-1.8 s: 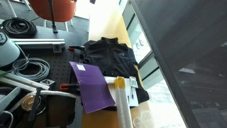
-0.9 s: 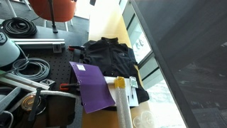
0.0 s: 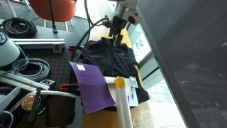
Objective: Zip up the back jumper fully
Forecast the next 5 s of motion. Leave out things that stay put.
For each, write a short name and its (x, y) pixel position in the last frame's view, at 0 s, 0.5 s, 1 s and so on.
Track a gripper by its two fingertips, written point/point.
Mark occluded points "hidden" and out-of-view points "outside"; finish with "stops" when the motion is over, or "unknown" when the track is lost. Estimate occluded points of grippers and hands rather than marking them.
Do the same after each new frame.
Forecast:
gripper: (113, 47)/(110, 37) (118, 62)/(114, 52) (117, 68)/(114, 58) (117, 72)/(114, 63) (116, 76)/(113, 66) (116, 76)/(113, 67) (116, 76)/(113, 67) (114, 75)/(112, 67) (113, 73)/(112, 71) (113, 72)/(113, 72) (116, 70)/(115, 69)

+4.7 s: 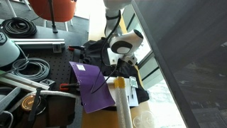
small zipper pull: (113, 73) (113, 68) (113, 62) (113, 56) (112, 49) (111, 43) (110, 41) (109, 37) (109, 36) stops
gripper: (113, 72)/(113, 71) (116, 68)/(115, 67) (114, 62)/(114, 61) (114, 56)/(114, 55) (112, 49)/(112, 48) (110, 44)/(110, 44) (108, 42)/(108, 42) (109, 37)/(108, 37) (108, 36)/(108, 35) stops

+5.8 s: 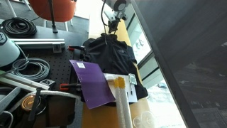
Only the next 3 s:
small zipper pull: (109, 34) (109, 36) (108, 38) stops
gripper: (110, 33)/(109, 33) (108, 34)/(108, 34) (107, 36)/(107, 36) (108, 38)/(108, 37) (110, 41)/(107, 37) (115, 41)/(110, 34) (120, 44)/(115, 37)

